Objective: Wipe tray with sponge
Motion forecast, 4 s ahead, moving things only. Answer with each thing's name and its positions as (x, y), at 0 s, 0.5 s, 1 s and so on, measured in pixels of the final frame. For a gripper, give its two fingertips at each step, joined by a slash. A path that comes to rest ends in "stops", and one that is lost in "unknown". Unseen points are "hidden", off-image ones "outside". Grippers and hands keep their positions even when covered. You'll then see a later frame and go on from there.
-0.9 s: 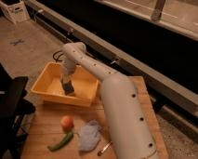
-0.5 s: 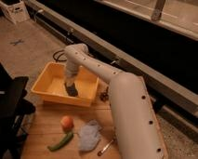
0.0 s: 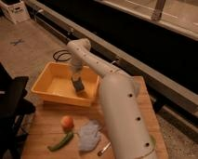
gray and yellow sponge: (79, 86) (71, 84) (69, 89) (74, 89) (75, 86) (67, 89) (73, 92) (71, 90) (67, 88)
robot's right gripper: (74, 80)/(73, 79) (67, 80)/(66, 79) (61, 84)/(60, 83) (71, 84)/(70, 83) (71, 79)/(71, 78) (61, 82)/(61, 81) (67, 87)/(67, 86) (73, 80)/(73, 79) (63, 80)/(63, 79)

